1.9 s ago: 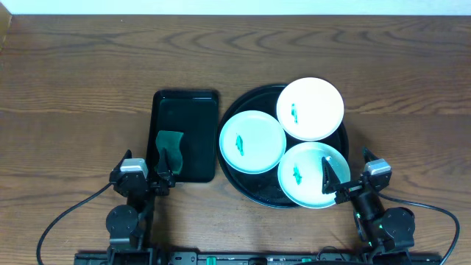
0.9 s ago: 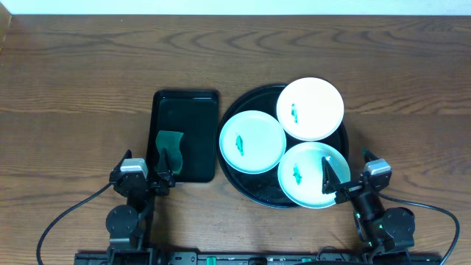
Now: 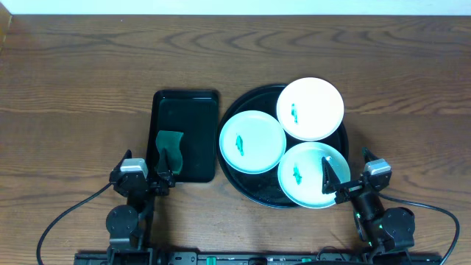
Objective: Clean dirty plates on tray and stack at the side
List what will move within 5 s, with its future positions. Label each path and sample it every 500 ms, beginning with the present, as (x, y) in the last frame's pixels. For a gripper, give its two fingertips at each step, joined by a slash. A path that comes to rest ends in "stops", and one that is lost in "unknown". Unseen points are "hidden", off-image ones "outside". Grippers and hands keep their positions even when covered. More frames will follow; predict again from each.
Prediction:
robot's left gripper: (130, 152)/(163, 150) (130, 152)/(163, 150) (130, 152)/(163, 150) (130, 152)/(163, 150) (131, 152)/(163, 150) (130, 152)/(163, 150) (124, 149)/(157, 145) (99, 133)/(139, 127) (105, 117)/(143, 109) (128, 130)/(131, 129) (128, 142)/(143, 137)
robot's right gripper: (324, 158)/(360, 149) (324, 158)/(360, 149) (324, 158)/(360, 149) (324, 158)/(360, 149) (324, 162)/(360, 154) (343, 157)/(385, 150) (336, 127)/(378, 123) (323, 113)/(346, 110) (307, 119)/(327, 117) (300, 125)/(321, 123) (293, 125)/(313, 123)

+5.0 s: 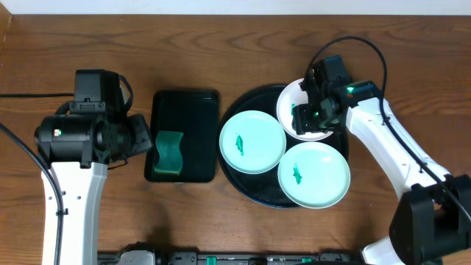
robot's left gripper: (128, 142)/(143, 137) (133, 144)/(149, 139) (153, 134)/(158, 133) (149, 130)/(165, 127) stops
robot's right gripper: (293, 125)/(313, 123) (296, 122)/(307, 122) (285, 125)/(298, 124) (279, 130)/(291, 129) (285, 131)/(291, 131) (281, 137)/(291, 137) (282, 137)/(289, 137) (283, 140)/(289, 140) stops

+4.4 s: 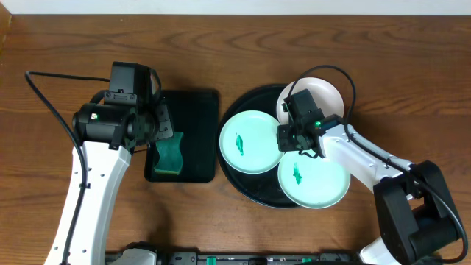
robot's left gripper: (150, 127)/(166, 124) (150, 127)/(166, 124) (156, 132)/(169, 130) (161, 139)/(174, 137) (161, 146)/(174, 143) (163, 148)/(177, 145) (161, 148)/(175, 145) (161, 152)/(175, 149) (163, 152)/(175, 149) (167, 152)/(173, 151) (172, 147)/(173, 147)

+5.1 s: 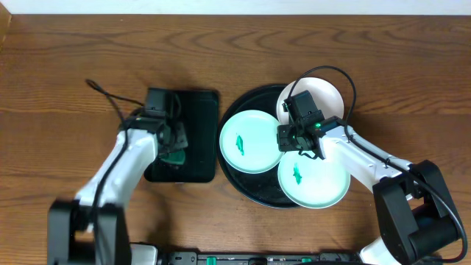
green sponge: (171, 144) (169, 130) stops
robot's left gripper: (171, 140)/(173, 140) (164, 123)/(166, 122) stops

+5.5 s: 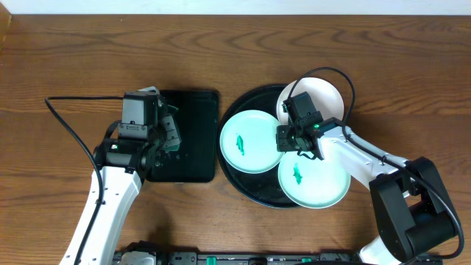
green sponge: (168, 128) (169, 124) (178, 119) (214, 125) (239, 132) (237, 137) (237, 140) (238, 141) (238, 141) (247, 139) (247, 136)
robot's left gripper: (163, 125)/(165, 125) (155, 101)/(157, 101) (174, 114)/(176, 114) (227, 110)/(229, 110) (239, 127)/(241, 127) (235, 130)/(237, 130) (236, 134)/(238, 133) (239, 135)/(241, 135) (241, 135)/(243, 135) (249, 136)/(251, 136) (250, 123)/(252, 123)

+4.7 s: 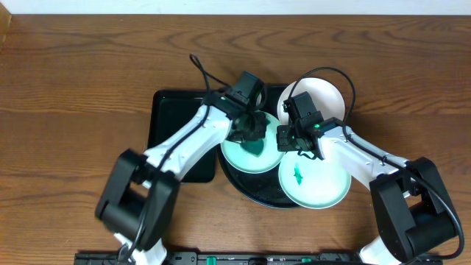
green sponge: (251, 138) (245, 134) (236, 139) (235, 141) (237, 143) (239, 144) (245, 145) (250, 141) (245, 140) (246, 145) (253, 149)
robot's left gripper: (255, 132)/(257, 132) (248, 126)/(250, 126) (237, 132)/(238, 131) (235, 134)/(237, 134) (239, 134)/(241, 134) (239, 139)/(241, 139) (249, 139)/(251, 139) (261, 125)/(262, 124) (244, 133)/(245, 133) (248, 138)/(250, 138) (260, 145)/(261, 145)

